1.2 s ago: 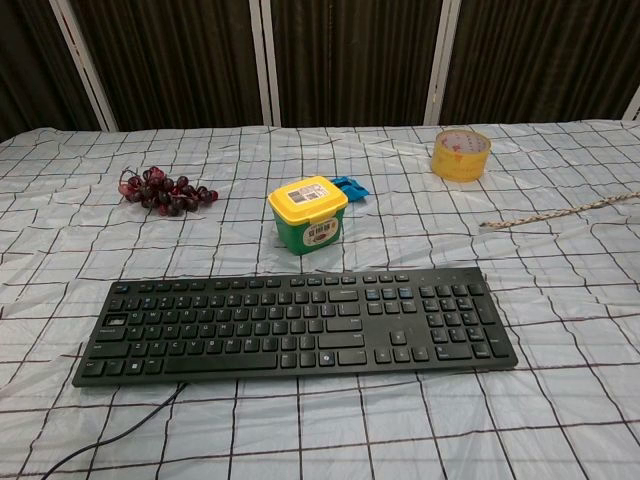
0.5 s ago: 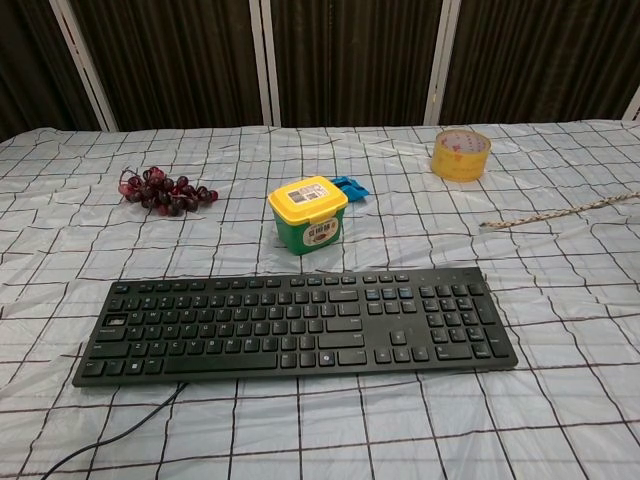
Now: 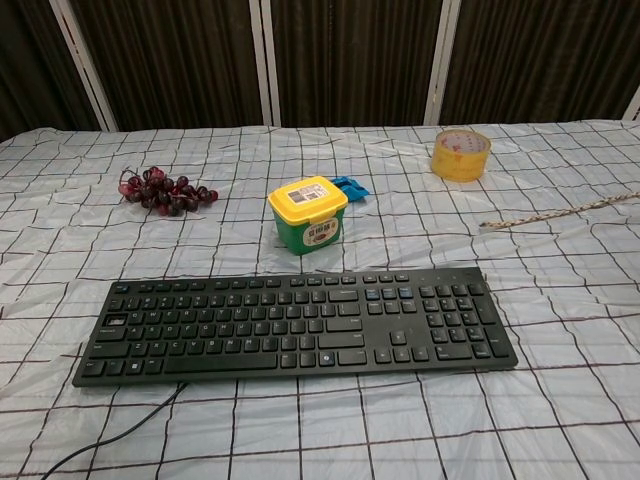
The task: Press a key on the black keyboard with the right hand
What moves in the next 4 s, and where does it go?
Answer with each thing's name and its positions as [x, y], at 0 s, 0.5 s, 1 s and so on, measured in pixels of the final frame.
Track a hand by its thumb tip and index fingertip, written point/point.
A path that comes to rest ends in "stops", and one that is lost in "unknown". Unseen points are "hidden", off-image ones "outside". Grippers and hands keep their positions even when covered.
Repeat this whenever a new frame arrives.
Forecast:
right robot hand: outside [638, 232]/[571, 127] [561, 326]/[480, 220] [532, 365]/[459, 270] [504, 391]/[439, 305] [473, 406]/[412, 326] [458, 411]/[401, 333] [450, 414]/[395, 338] [450, 405]/[395, 333]

